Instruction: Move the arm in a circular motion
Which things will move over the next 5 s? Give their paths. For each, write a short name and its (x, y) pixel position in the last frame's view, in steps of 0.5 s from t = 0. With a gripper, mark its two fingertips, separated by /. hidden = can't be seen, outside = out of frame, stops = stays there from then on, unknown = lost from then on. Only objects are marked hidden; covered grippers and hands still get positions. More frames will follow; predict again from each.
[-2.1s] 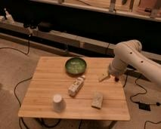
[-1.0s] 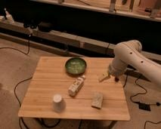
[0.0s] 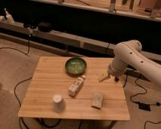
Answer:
robot's right gripper: (119, 82)/(101, 84) (124, 82)/(106, 83) (127, 72)/(109, 72) (113, 61)/(97, 63) (98, 61)/(83, 66) (90, 69)/(75, 75) (93, 77)/(78, 85) (106, 88)/(91, 95) (125, 90)/(108, 93) (130, 80)/(112, 80) (122, 68)/(105, 69)

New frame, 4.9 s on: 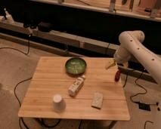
robot's right gripper: (123, 70)/(107, 71) (109, 64)/(94, 67) (95, 68)/(81, 72) (95, 78)/(81, 84) (103, 86)/(89, 94) (122, 89)/(105, 93) (133, 81)/(115, 80) (123, 66)/(106, 66) (106, 62)/(90, 65) (97, 69)/(83, 74) (99, 82)/(86, 91)

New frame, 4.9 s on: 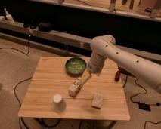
robot's right gripper: (97, 78)/(84, 86) (112, 91)/(98, 98) (131, 84)/(114, 87) (128, 68)/(111, 69) (113, 58)/(97, 62) (96, 60)/(82, 66) (95, 76)/(82, 85) (106, 91)/(93, 101) (135, 83)/(117, 85) (127, 67)/(110, 69) (114, 58)/(99, 62)

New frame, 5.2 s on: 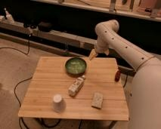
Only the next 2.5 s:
robot's right gripper: (105, 57)/(91, 62) (90, 66)/(77, 72) (98, 80)/(85, 89) (125, 85)/(109, 91) (134, 74)/(116, 76) (123, 64)/(107, 66)

